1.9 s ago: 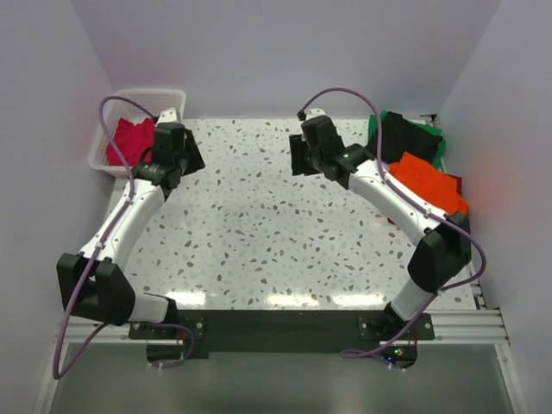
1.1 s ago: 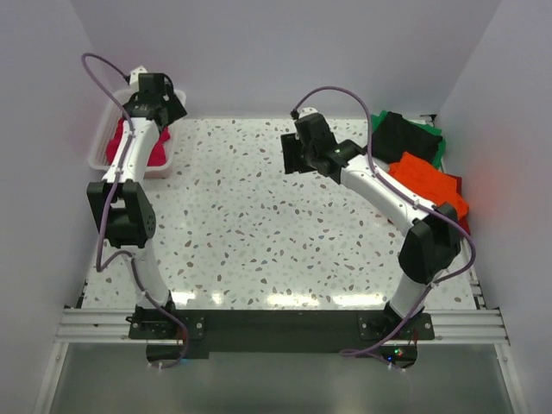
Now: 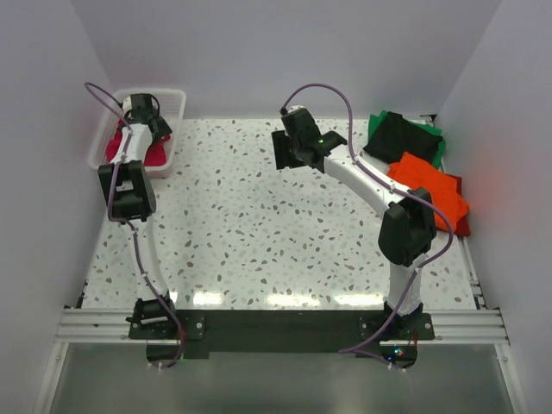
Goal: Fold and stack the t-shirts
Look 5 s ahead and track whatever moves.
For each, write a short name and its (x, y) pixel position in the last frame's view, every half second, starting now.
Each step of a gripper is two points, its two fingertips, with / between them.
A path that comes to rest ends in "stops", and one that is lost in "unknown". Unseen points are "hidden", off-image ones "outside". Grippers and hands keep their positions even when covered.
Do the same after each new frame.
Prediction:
crimson t-shirt: (137, 144) (138, 144) (139, 143) (141, 143) (163, 120) (223, 121) (256, 197) (261, 231) stops
robot's left gripper: (143, 149)/(163, 136) (144, 145)/(158, 135) (150, 148)/(151, 148) (144, 130)/(144, 130) (162, 73)/(162, 73) (200, 42)/(200, 42) (183, 93)/(209, 89) (197, 177)/(218, 170) (203, 223)/(222, 218) (200, 250)/(211, 246) (202, 262)/(213, 257)
robot's right gripper: (279, 163)/(297, 160) (281, 163)/(299, 159) (282, 163)/(299, 159) (282, 164)/(298, 161) (288, 174)/(304, 172) (299, 176)/(315, 174) (328, 161)/(347, 164) (310, 186)/(327, 185) (292, 239)/(308, 233) (284, 255)/(300, 248) (284, 255)/(300, 248)

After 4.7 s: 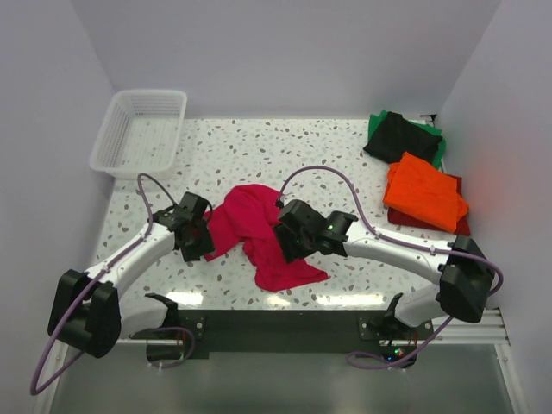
crimson t-shirt: (261, 231) (261, 231) (259, 232) (252, 233) (245, 234) (242, 235) stops
robot's left gripper: (200, 258)/(212, 254) (205, 258)/(216, 254) (209, 256)/(209, 256) (192, 211)/(192, 211) (144, 188)/(144, 188) (141, 185)/(141, 185) (156, 189)/(156, 189) (157, 187)/(157, 187) (156, 185)/(156, 185) stops
robot's right gripper: (284, 256)/(300, 248) (284, 256)/(299, 248) (282, 252)/(297, 245) (288, 245)/(304, 239) (285, 250)/(300, 244) (283, 259)/(293, 254) (287, 263)/(297, 258) (314, 256)/(325, 255) (319, 258)/(328, 257) (320, 259)/(328, 258) (318, 257)/(318, 257)

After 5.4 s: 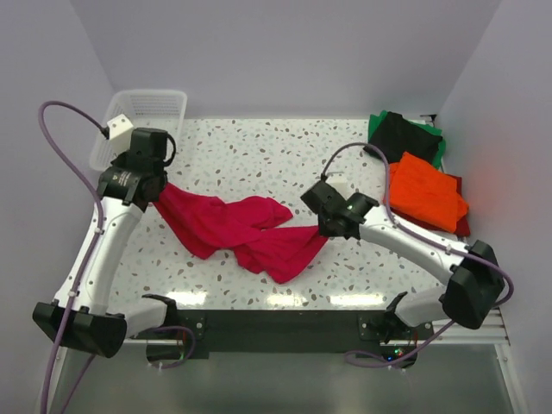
crimson t-shirt: (238, 230) (252, 198) (256, 165) (272, 160) (300, 162) (311, 148) (315, 131) (298, 151) (279, 167) (317, 111) (303, 135)
robot's left gripper: (143, 173)/(143, 173) (154, 127)/(154, 127) (128, 73)/(128, 73) (125, 74)/(125, 74) (133, 67)/(133, 67) (152, 77)/(152, 77) (132, 71)/(132, 71) (66, 58)/(66, 58) (129, 53)/(129, 53) (125, 50)/(125, 50) (89, 63)/(89, 63)
robot's right gripper: (330, 228)/(330, 228) (361, 148)/(361, 148) (407, 97)/(407, 97) (453, 84)/(453, 84) (473, 42)/(473, 42) outside (523, 8)/(523, 8) outside outside outside (522, 32)/(522, 32)

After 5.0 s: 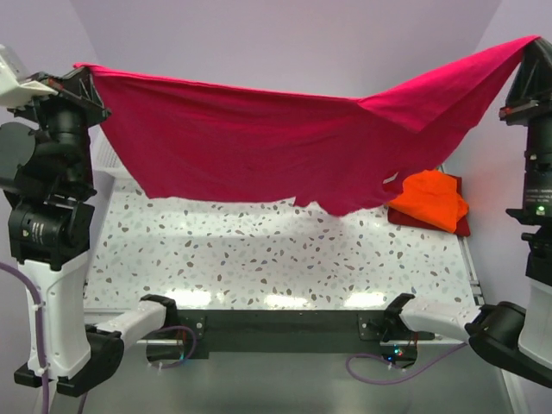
crimson t-shirt: (302, 138) (292, 164) (282, 191) (276, 207) stops
robot's left gripper: (85, 65)/(85, 65) (118, 48)/(118, 48) (191, 131)/(191, 131) (207, 139)/(207, 139) (186, 132)/(204, 125) (181, 123)/(203, 115) (189, 180)/(211, 174) (191, 199)/(212, 192) (186, 209)/(207, 200) (181, 223)/(201, 212) (182, 231)/(202, 220)
robot's right gripper: (533, 32)/(533, 32) (470, 4)/(470, 4) (360, 96)/(360, 96) (358, 91)/(358, 91) (353, 81)/(372, 82) (351, 114)/(368, 115) (324, 210)/(339, 209) (329, 226)/(345, 226) (333, 234)/(348, 235) stops

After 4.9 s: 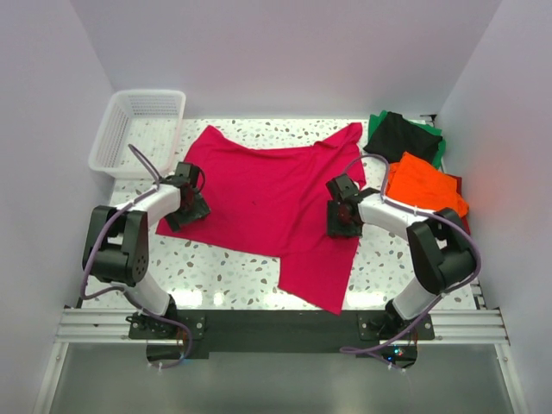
robot's left gripper: (182, 230)/(202, 219) (178, 245)/(199, 234) (176, 259)/(198, 248) (178, 226)/(200, 216) (193, 182)/(214, 175) (202, 164)/(220, 157) (193, 152)/(211, 145) (189, 146)/(207, 140) (190, 144)/(203, 139) (191, 145)/(196, 143) (192, 145)/(192, 145)
robot's right gripper: (332, 236)/(347, 236) (345, 251)/(361, 252) (357, 261)/(373, 263) (355, 212)/(372, 215) (342, 159)/(350, 161) (343, 134)/(351, 136) (354, 125)/(362, 127) (352, 121)/(361, 123) (351, 122)/(360, 124) (357, 122)/(366, 124) (356, 122)/(364, 124)

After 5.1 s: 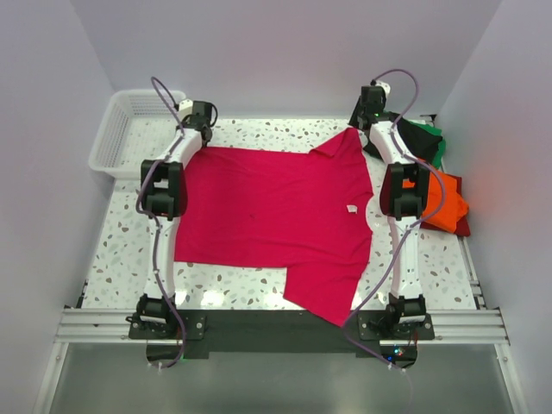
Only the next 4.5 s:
robot's left gripper: (192, 145)/(192, 145) (190, 136)/(190, 136) (193, 137)/(193, 137) (197, 129)/(197, 129) (198, 132)/(198, 132) (198, 133)/(198, 133) (198, 132)/(198, 132) (198, 132)/(198, 132) (195, 132)/(195, 132) (187, 142)/(187, 142)
robot's right gripper: (356, 122)/(364, 125) (355, 128)/(363, 131) (355, 122)/(365, 126) (353, 129)/(363, 134) (354, 129)/(358, 131) (355, 132)/(355, 132) (358, 132)/(358, 132) (358, 129)/(358, 129) (363, 127)/(363, 127) (377, 142)/(377, 142)

